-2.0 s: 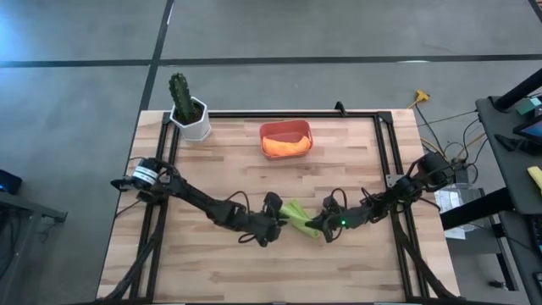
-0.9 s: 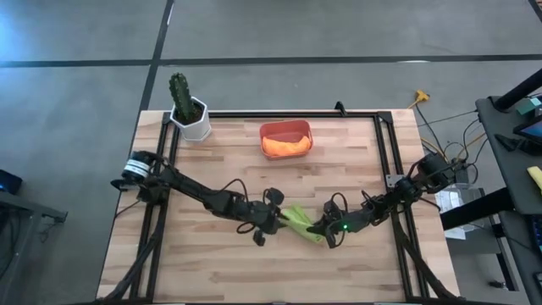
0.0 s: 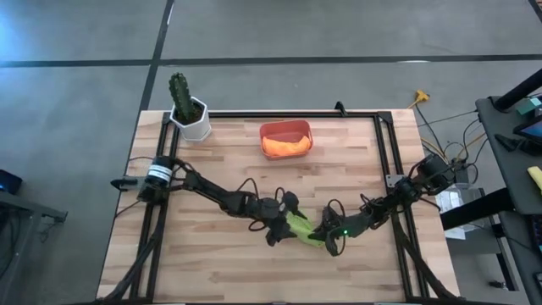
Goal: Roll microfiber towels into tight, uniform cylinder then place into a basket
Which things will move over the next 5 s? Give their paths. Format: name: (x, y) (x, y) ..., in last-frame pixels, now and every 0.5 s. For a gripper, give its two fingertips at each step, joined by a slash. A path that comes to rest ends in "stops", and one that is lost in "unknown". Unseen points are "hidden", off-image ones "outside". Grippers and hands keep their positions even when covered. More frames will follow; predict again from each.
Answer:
green microfiber towel: (304, 230) (305, 244) (307, 248) stops
robot's left gripper: (307, 217)/(298, 233) (315, 214)/(306, 227) (308, 226)/(300, 236) (307, 233)/(303, 240) (312, 230)/(309, 235) (308, 230)/(305, 236) (305, 234)/(302, 242) (303, 243)/(301, 248) (309, 240)/(309, 241) (305, 240)/(305, 240) (297, 244)/(297, 244)
robot's right gripper: (310, 239)/(310, 239) (315, 256)/(315, 256) (318, 259)/(318, 259) (319, 258)/(319, 258) (318, 258)/(318, 258) (318, 259)/(318, 259) (319, 259)/(319, 259) (320, 257)/(320, 257) stops

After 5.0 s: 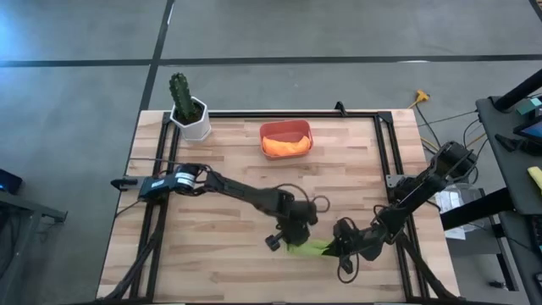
green microfiber towel: (308, 247) (305, 250) (303, 252) (301, 249) (300, 247) (307, 223) (293, 200) stops
robot's left gripper: (297, 244)/(297, 244) (290, 247)/(290, 247) (290, 248)/(290, 248) (292, 242)/(291, 242) (295, 227)/(293, 229) (305, 207)/(304, 210) (285, 198)/(284, 202) (285, 191)/(285, 195) (285, 201)/(284, 205) (284, 199)/(281, 211) (279, 197)/(276, 210)
robot's right gripper: (323, 254)/(323, 254) (324, 253)/(324, 249) (317, 260)/(314, 244) (313, 258)/(312, 246) (315, 272)/(316, 264) (308, 256)/(310, 251) (309, 228)/(312, 222) (316, 193)/(320, 188) (315, 206)/(316, 200) (308, 214)/(310, 201) (308, 216)/(309, 203)

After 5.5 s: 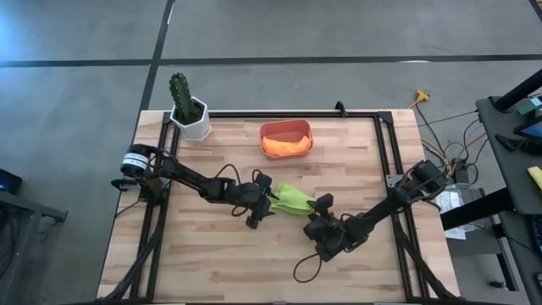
green microfiber towel: (292, 200) (291, 200) (288, 200) (282, 213) (290, 210) (290, 220) (282, 238) (275, 256) (281, 233) (287, 218) (289, 217)
robot's left gripper: (279, 199)/(275, 211) (279, 199)/(275, 211) (279, 199)/(276, 212) (255, 191)/(254, 206) (250, 198)/(249, 213) (263, 225)/(258, 238) (265, 223)/(262, 238) (254, 253)/(246, 267) (242, 258)/(233, 273) (251, 252)/(244, 268) (283, 226)/(281, 240)
robot's right gripper: (307, 210)/(307, 201) (306, 209)/(306, 203) (301, 206)/(301, 206) (289, 200)/(289, 200) (310, 204)/(310, 204) (300, 208)/(300, 208) (284, 218)/(284, 218) (277, 237)/(277, 236) (293, 223)/(293, 223) (304, 211)/(304, 210) (305, 217)/(306, 216)

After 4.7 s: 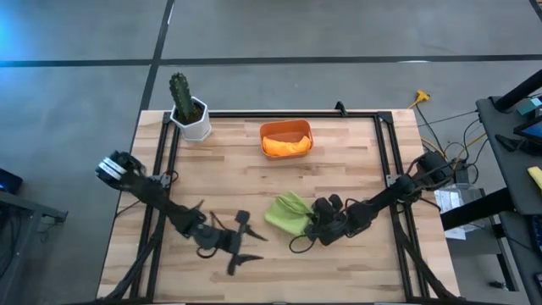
green microfiber towel: (290, 213) (289, 218) (289, 220) (290, 221) (290, 223) (290, 226) (291, 231) (294, 242) (294, 246) (294, 249) (295, 252)
robot's left gripper: (266, 241)/(263, 257) (283, 221)/(281, 234) (273, 225)/(268, 237) (279, 219)/(274, 230) (280, 226)/(279, 230) (280, 226)/(280, 226) (279, 241)/(279, 241) (282, 252)/(282, 252) (283, 252)/(283, 252) (289, 238)/(289, 238) (293, 244)/(293, 244)
robot's right gripper: (307, 213)/(307, 212) (304, 223)/(306, 218) (299, 227)/(304, 214) (292, 236)/(294, 221) (298, 234)/(299, 223) (302, 249)/(302, 238) (299, 256)/(299, 242) (295, 262)/(293, 246) (296, 259)/(296, 247) (298, 261)/(297, 258) (303, 261)/(300, 253)

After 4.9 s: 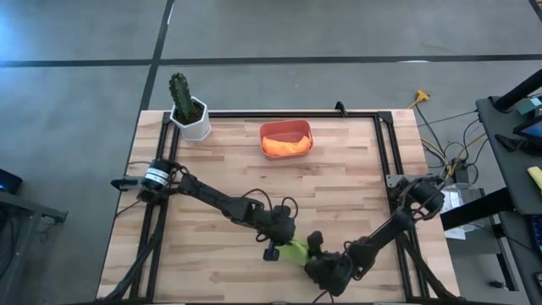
green microfiber towel: (294, 252) (298, 253) (305, 255) (306, 258) (304, 261) (302, 264) (299, 269) stops
robot's left gripper: (292, 243)/(292, 243) (296, 246)/(296, 246) (301, 251)/(301, 251) (302, 252)/(302, 252) (299, 253)/(299, 253) (295, 266)/(295, 266) (292, 273)/(292, 273) (290, 276)/(290, 276) (289, 281)/(289, 281) (292, 275)/(290, 281) (294, 274)/(292, 279)
robot's right gripper: (301, 261)/(300, 255) (309, 259)/(305, 248) (317, 259)/(313, 250) (321, 266)/(314, 261) (317, 268)/(309, 265) (315, 269)/(308, 267) (311, 278)/(306, 277) (310, 282)/(307, 279) (312, 288)/(309, 284) (311, 284)/(310, 282) (300, 283)/(300, 281)

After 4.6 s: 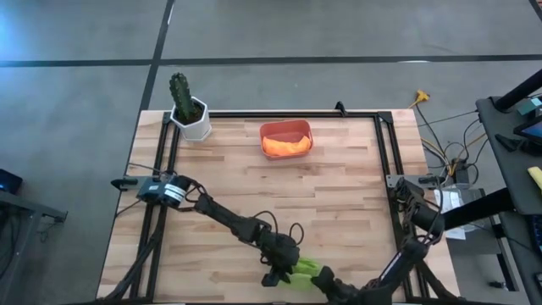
green microfiber towel: (300, 274) (300, 273) (299, 271) (297, 268) (300, 266) (296, 263) (292, 260) (287, 257) (285, 254) (286, 253) (290, 255)
robot's left gripper: (292, 275)/(290, 280) (294, 274)/(292, 279) (293, 274)/(291, 280) (285, 252)/(281, 258) (275, 275)/(271, 279) (277, 273)/(273, 275) (277, 263)/(269, 265) (281, 260)/(272, 264) (279, 257)/(270, 264) (277, 258)/(272, 262) (274, 271)/(274, 271)
robot's right gripper: (312, 281)/(311, 279) (298, 280)/(297, 279) (301, 284)/(301, 283) (303, 287)/(303, 287) (303, 280)/(303, 280) (293, 277)/(293, 277) (286, 274)/(286, 274) (281, 273)/(281, 273) (283, 266)/(283, 266) (282, 263)/(282, 263) (287, 268)/(287, 267)

